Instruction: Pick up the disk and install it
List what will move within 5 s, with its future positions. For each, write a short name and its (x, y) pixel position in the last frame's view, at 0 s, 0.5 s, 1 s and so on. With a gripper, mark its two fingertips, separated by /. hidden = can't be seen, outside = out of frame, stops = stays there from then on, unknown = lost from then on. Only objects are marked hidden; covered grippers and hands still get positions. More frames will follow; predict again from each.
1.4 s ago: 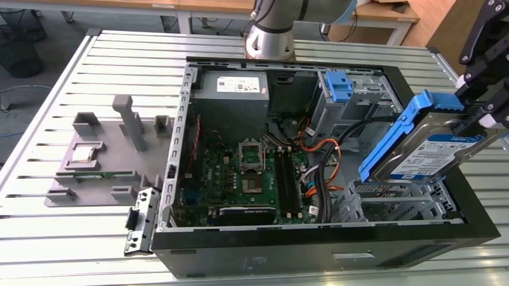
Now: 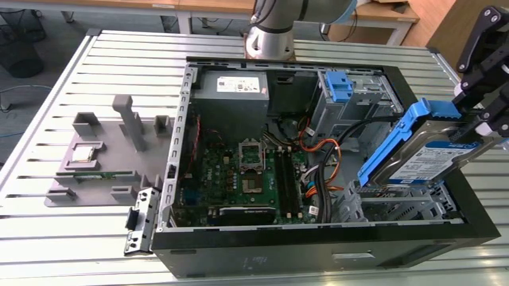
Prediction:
hard disk in blue caddy: (428, 150) (427, 152) (426, 154) (424, 156) (423, 158) stops
gripper: (446, 118)/(457, 138) (446, 121)/(456, 140) (444, 123)/(455, 143) (444, 125)/(455, 144) stops

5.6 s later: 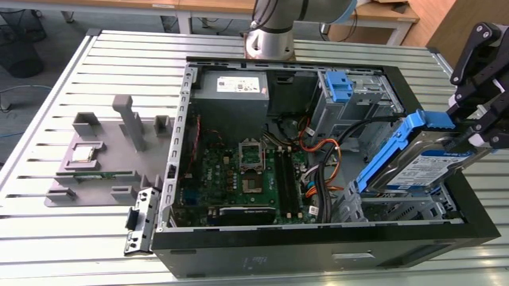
hard disk in blue caddy: (422, 158) (422, 159) (421, 159) (420, 160) (417, 164) (413, 168) (410, 172) (407, 175) (404, 178) (401, 181) (398, 184)
gripper: (443, 127)/(453, 146) (443, 128)/(453, 147) (442, 129)/(452, 148) (441, 129)/(451, 148) (437, 133)/(447, 152) (433, 138)/(442, 157) (429, 143)/(438, 162) (425, 148)/(433, 166) (421, 152)/(429, 170) (417, 157)/(425, 174) (413, 161)/(421, 178)

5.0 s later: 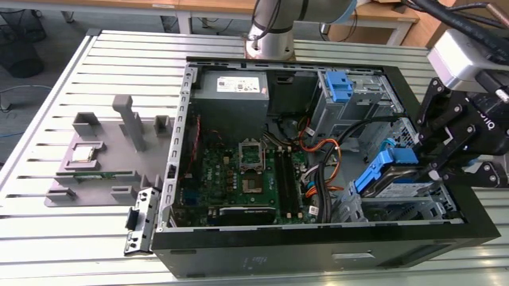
hard disk in blue caddy: (398, 184) (395, 187) (393, 188) (393, 188) (394, 187) (390, 191) (383, 198) (378, 204) stops
gripper: (413, 161)/(421, 178) (410, 165)/(417, 182) (407, 167)/(414, 185) (407, 167)/(414, 185) (408, 166)/(415, 184) (410, 164)/(417, 182) (410, 162)/(418, 183) (409, 159)/(420, 186) (407, 161)/(418, 188) (406, 163)/(416, 190) (403, 161)/(414, 187)

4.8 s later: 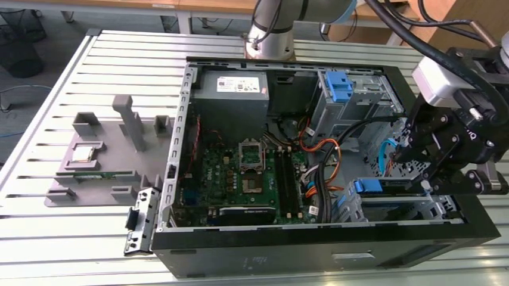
gripper: (404, 162)/(415, 188) (402, 163)/(412, 188) (401, 163)/(412, 189) (401, 163)/(412, 189) (402, 162)/(412, 188) (402, 161)/(412, 187) (403, 159)/(414, 185) (402, 156)/(413, 182) (395, 147)/(404, 171) (392, 143)/(401, 167) (391, 141)/(400, 164)

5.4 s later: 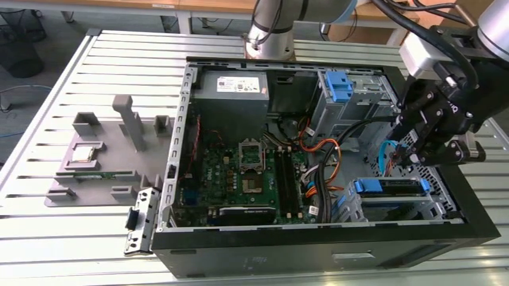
gripper: (396, 140)/(405, 163) (404, 140)/(414, 163) (403, 144)/(413, 167) (403, 144)/(412, 167) (400, 144)/(410, 167) (400, 145)/(409, 168) (400, 145)/(409, 168) (400, 147)/(408, 166) (401, 150)/(407, 164) (402, 154)/(405, 160) (403, 155)/(404, 159)

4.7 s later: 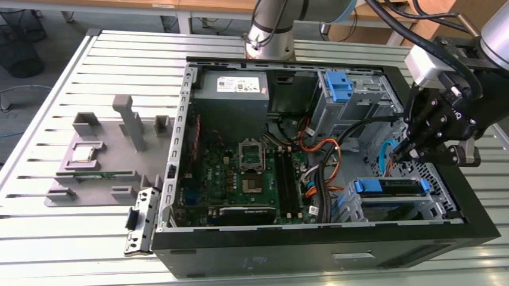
gripper: (402, 154)/(405, 160) (403, 155)/(404, 159) (404, 157)/(406, 161) (408, 164)/(409, 167) (410, 169)/(412, 173) (408, 173)/(410, 177) (408, 174)/(410, 178) (404, 175)/(406, 179) (402, 177)/(403, 180) stops

